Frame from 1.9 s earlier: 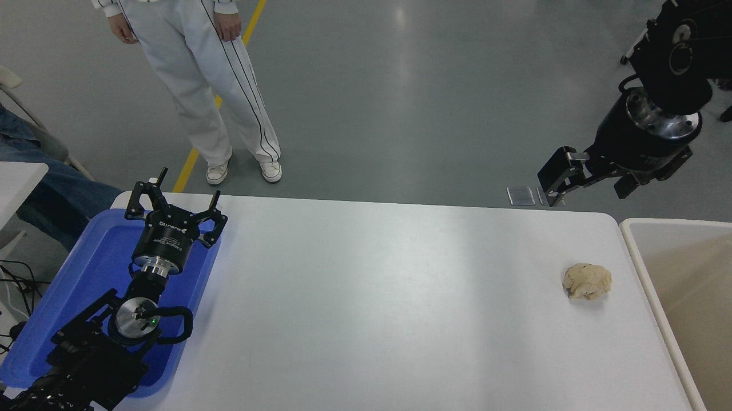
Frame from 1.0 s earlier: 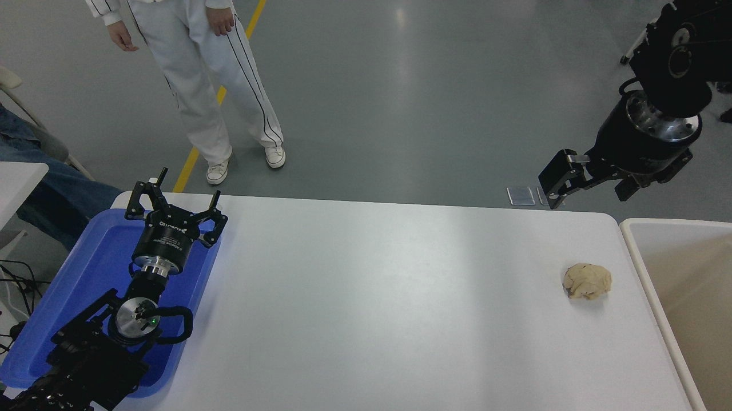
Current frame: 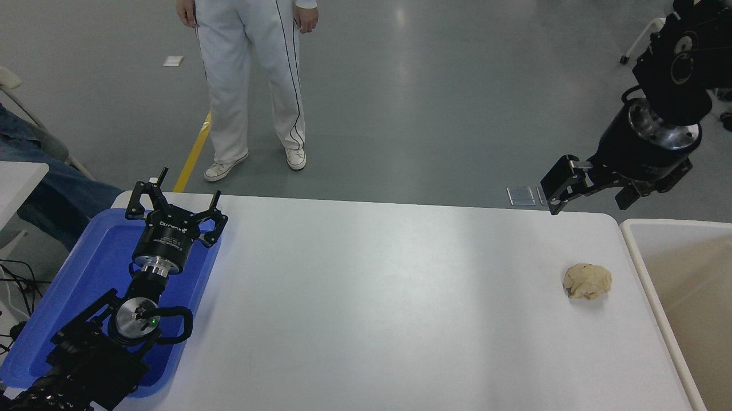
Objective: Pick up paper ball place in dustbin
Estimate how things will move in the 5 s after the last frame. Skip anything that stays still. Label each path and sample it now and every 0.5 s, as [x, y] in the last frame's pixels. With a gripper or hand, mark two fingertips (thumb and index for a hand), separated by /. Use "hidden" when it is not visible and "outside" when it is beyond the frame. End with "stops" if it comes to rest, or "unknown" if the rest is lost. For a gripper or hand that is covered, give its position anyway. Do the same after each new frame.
standing person's left hand (as seen): [194, 22]/[193, 27] [193, 18]/[194, 24] [187, 27]/[188, 34] [184, 31]/[185, 36] stops
standing person's right hand (as seen): [297, 26]/[302, 33] [289, 32]/[294, 38] [286, 32]/[291, 39] [275, 29]/[279, 36] stops
robot's right gripper: [556, 205]/[619, 201] [558, 221]/[618, 221] [565, 210]/[619, 215] [575, 229]/[625, 239] [581, 245]/[629, 256] [575, 260]/[620, 273] [573, 264]/[617, 276] [580, 271]/[600, 276] [581, 283]/[581, 283] [588, 278]/[588, 278] [595, 284]/[595, 284]

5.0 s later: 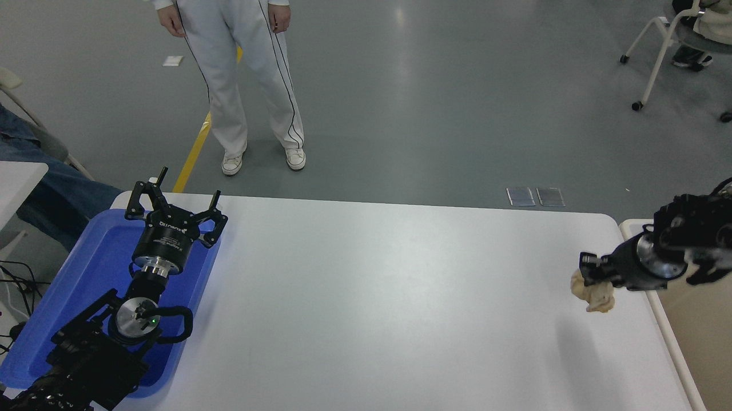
crumpled brown paper ball: [592, 290] [601, 245] [602, 181] [605, 140] [622, 113] [652, 119] hidden hidden hidden hidden hidden
standing person's left hand (as seen): [181, 31]/[183, 37] [177, 30]/[180, 35] [168, 28]/[171, 35] [154, 27]/[158, 34] [148, 26]/[152, 33] [160, 25]/[162, 32] [167, 22]/[166, 29] stops
standing person's right hand (as seen): [270, 26]/[274, 33] [266, 28]/[271, 34] [257, 29]/[263, 36] [244, 33]/[250, 40] [239, 34]/[245, 41] [249, 33]/[255, 40] [251, 35]/[257, 41] [252, 34]/[257, 40] [242, 23]/[248, 31] [206, 6]/[216, 14] [193, 2]/[207, 9]
robot's right gripper: [595, 285]/[595, 285] [603, 237]/[603, 237] [600, 172]/[600, 172] [603, 110]/[603, 110] [616, 99]/[616, 99] [710, 125]/[710, 125] outside outside outside outside outside

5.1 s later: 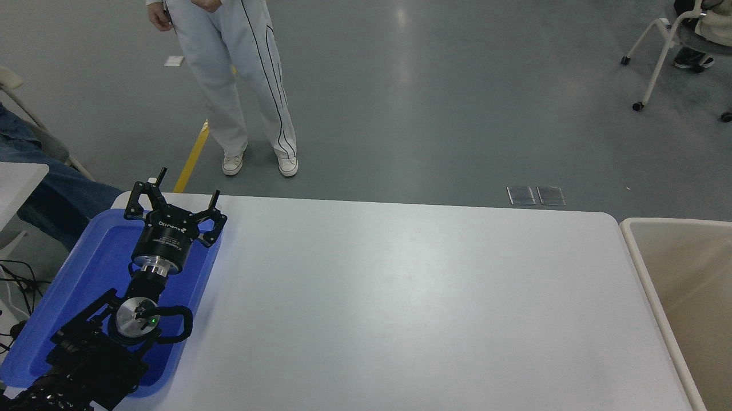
standing person's left hand (as seen): [170, 24]/[168, 32] [170, 23]/[168, 30] [168, 22]/[167, 28] [165, 17]/[164, 25] [166, 18]/[165, 26] [177, 8]/[183, 14] outside outside outside outside outside
standing person's right hand (as seen): [192, 1]/[206, 9] [192, 0]/[204, 7] [189, 1]/[201, 8] [180, 0]/[191, 7] [183, 0]/[194, 7] [183, 9]/[188, 17] outside outside outside outside outside
seated person's hand: outside outside outside [3, 13]/[6, 24] [31, 37]/[34, 56] [64, 60]/[66, 71] [70, 75]/[79, 81] [66, 79]/[80, 80] [69, 75]/[78, 79] [69, 70]/[74, 81] [71, 66]/[74, 82]
robot's right gripper: outside outside outside outside outside outside [722, 274]/outside [707, 272]/outside [656, 231]/[727, 242] [582, 201]/[648, 197] [584, 201]/[645, 209]

